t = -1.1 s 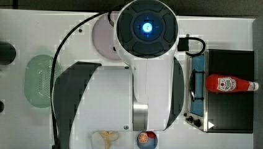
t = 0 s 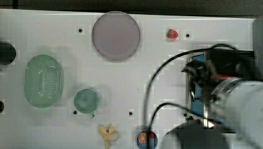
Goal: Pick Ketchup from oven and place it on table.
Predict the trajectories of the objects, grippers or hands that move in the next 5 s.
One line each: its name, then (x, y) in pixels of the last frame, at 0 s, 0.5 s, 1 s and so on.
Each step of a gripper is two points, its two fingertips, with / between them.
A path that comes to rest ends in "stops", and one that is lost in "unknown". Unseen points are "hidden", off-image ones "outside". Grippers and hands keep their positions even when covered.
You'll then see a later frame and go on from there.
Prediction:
red ketchup bottle: (229, 84) (228, 85) (227, 87) (225, 88) (225, 85) (229, 82) (216, 77) (180, 68) (161, 64) hidden hidden
gripper: (205, 100)/(191, 73) (231, 102)/(224, 77) (245, 100)/(242, 77) (233, 98)/(232, 78) (227, 94)/(226, 75) (235, 91)/(234, 75) (238, 87)/(235, 70) (206, 70)/(197, 51) (152, 66)/(137, 53) (139, 82)/(128, 72) (145, 99)/(135, 91)

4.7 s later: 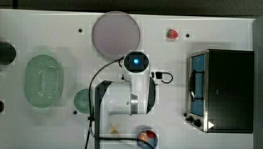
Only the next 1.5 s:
gripper: (143, 93)/(132, 84) (145, 99)/(135, 89) (147, 92)/(134, 80) (157, 75)/(142, 59)

